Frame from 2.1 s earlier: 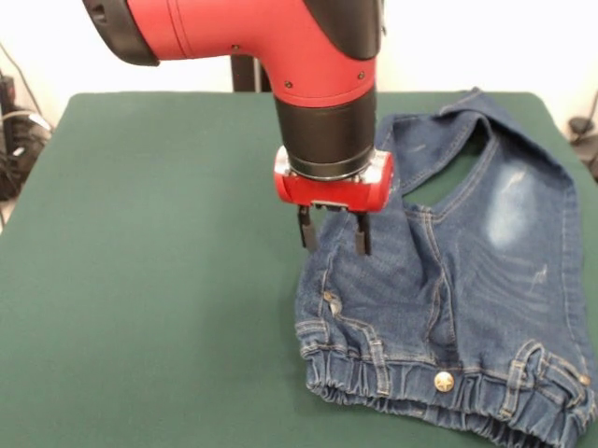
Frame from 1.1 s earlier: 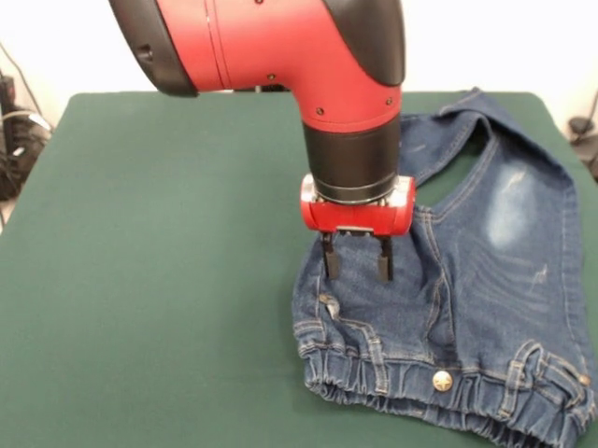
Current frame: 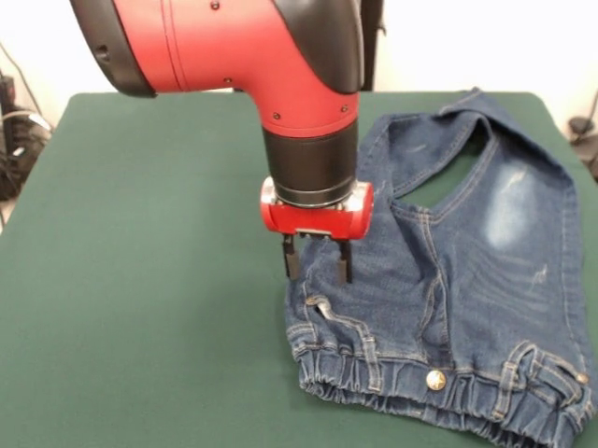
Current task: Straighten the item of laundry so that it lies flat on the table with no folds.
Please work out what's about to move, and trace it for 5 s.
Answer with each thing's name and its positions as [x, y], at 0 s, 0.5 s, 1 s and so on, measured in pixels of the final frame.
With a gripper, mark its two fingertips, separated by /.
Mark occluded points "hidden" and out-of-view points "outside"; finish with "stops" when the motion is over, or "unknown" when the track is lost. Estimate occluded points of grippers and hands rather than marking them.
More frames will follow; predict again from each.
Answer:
blue denim jeans: [447, 274] [446, 274] [446, 274] [446, 274] [446, 274] [430, 273] [400, 271] [359, 269] [359, 270] [357, 271] [354, 273]
gripper: [343, 285]/[305, 280] [336, 287]/[298, 282] [343, 299]/[306, 296] [321, 299]/[321, 299] [321, 299]/[321, 299] [304, 292]/[304, 292] [239, 249]/[239, 249] [214, 229]/[214, 229] [218, 232]/[218, 232] [215, 233]/[215, 233] [212, 235]/[212, 235]

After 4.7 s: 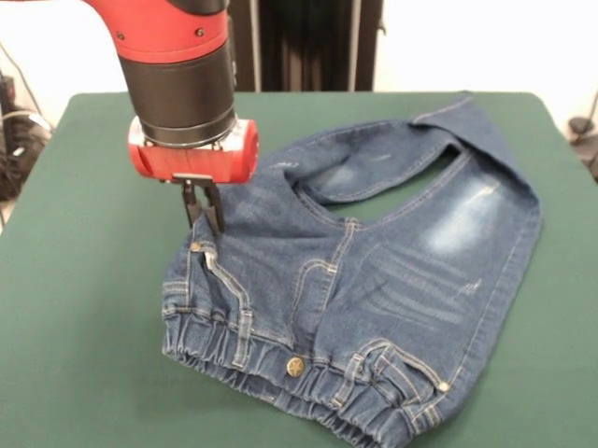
blue denim jeans: [356, 272] [353, 273] [343, 275] [330, 275] [329, 276] [327, 276] [316, 274] [284, 272] [275, 273] stops
gripper: [214, 233]/[214, 233] [213, 239]/[213, 239] [195, 239]/[195, 239] [185, 240]/[185, 240] [185, 246]/[185, 246] [180, 242]/[180, 242] [173, 239]/[173, 239] [135, 233]/[135, 233] [128, 229]/[125, 230] [134, 226]/[93, 229] [125, 211]/[81, 213]

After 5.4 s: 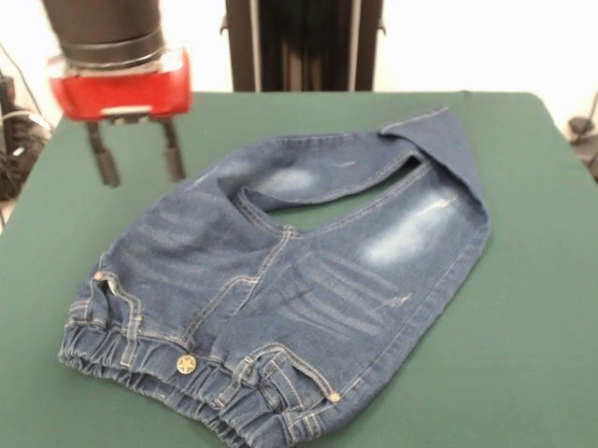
gripper: [170, 184]/[123, 187] [267, 166]/[220, 171] [261, 130]/[220, 132] [259, 132]/[222, 132] [323, 145]/[288, 143] [394, 156]/[358, 154] [433, 178]/[398, 175] [425, 197]/[394, 193] [418, 203]/[387, 198] [429, 198]/[399, 191] [465, 177]/[434, 169]

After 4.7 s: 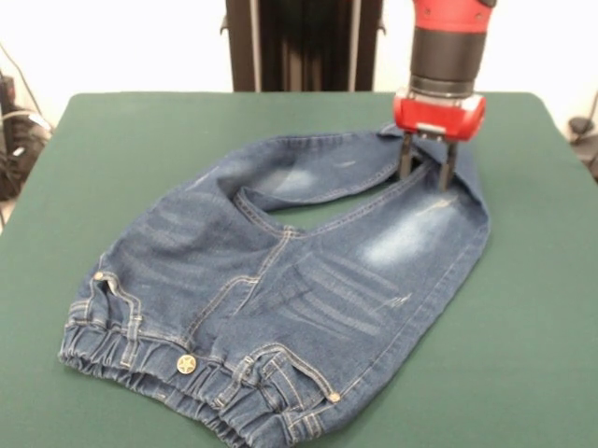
gripper: [443, 189]/[413, 182] [484, 167]/[452, 160] [494, 165]/[463, 157] [471, 170]/[441, 162] [404, 156]/[374, 148] [362, 156]/[334, 147] [375, 165]/[348, 156] [390, 168]/[362, 159] [402, 167]/[374, 160] [418, 170]/[389, 162] [426, 179]/[398, 171]

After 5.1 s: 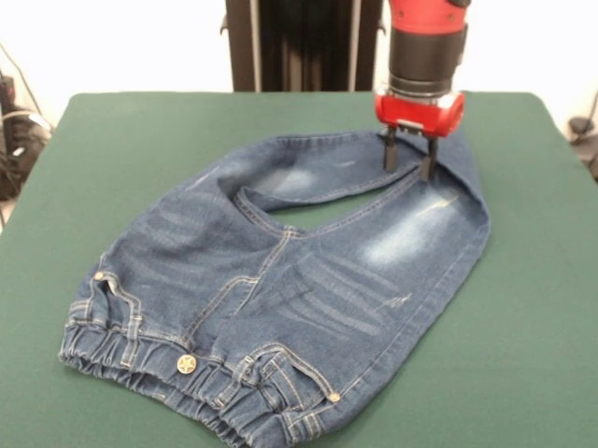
gripper: [426, 182]/[399, 174] [427, 187]/[400, 178] [430, 191]/[405, 180] [436, 194]/[411, 181] [440, 194]/[416, 182] [464, 178]/[439, 165] [510, 123]/[481, 112] [525, 88]/[492, 79] [456, 100]/[428, 90] [405, 150]/[378, 139] [450, 189]/[420, 183]

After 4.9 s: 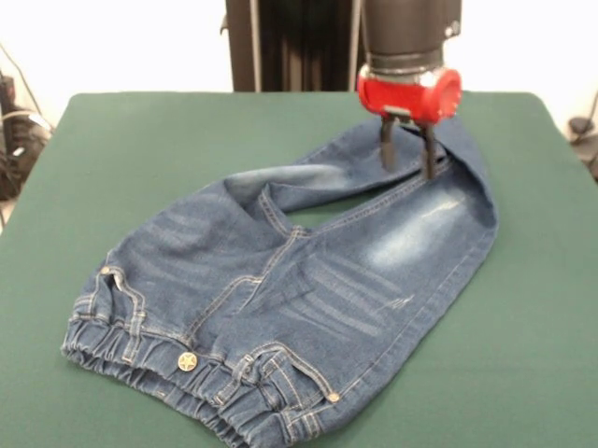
gripper: [430, 180]/[401, 173] [495, 186]/[463, 184] [541, 175]/[507, 177] [549, 177]/[517, 181] [544, 174]/[514, 179] [521, 163]/[491, 169] [506, 155]/[475, 161] [507, 156]/[478, 162] [511, 154]/[482, 159] [501, 152]/[472, 157] [481, 150]/[451, 155]

